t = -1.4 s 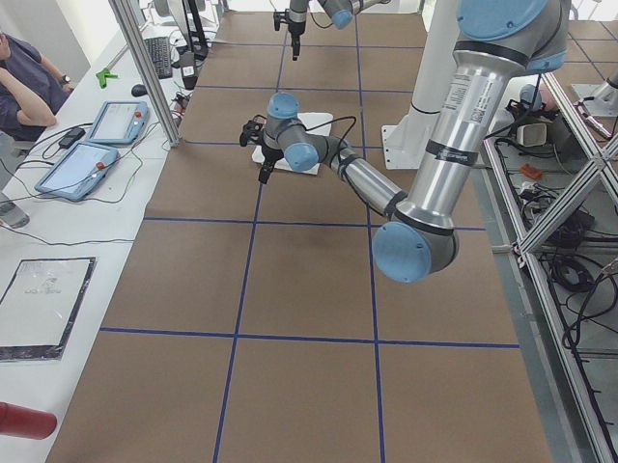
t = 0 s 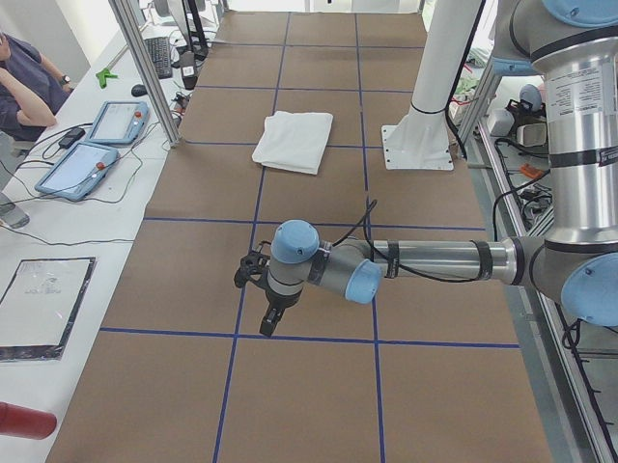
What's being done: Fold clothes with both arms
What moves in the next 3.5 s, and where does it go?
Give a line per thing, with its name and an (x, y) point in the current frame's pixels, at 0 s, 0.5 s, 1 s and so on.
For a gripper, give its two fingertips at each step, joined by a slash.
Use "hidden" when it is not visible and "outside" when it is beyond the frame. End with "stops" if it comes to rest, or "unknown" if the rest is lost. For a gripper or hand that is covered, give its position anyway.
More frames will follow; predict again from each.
robot's left gripper: (271, 333)/(286, 302) (283, 336)/(296, 304) (291, 344)/(303, 310) (294, 345)/(304, 310) (292, 343)/(304, 308) stops

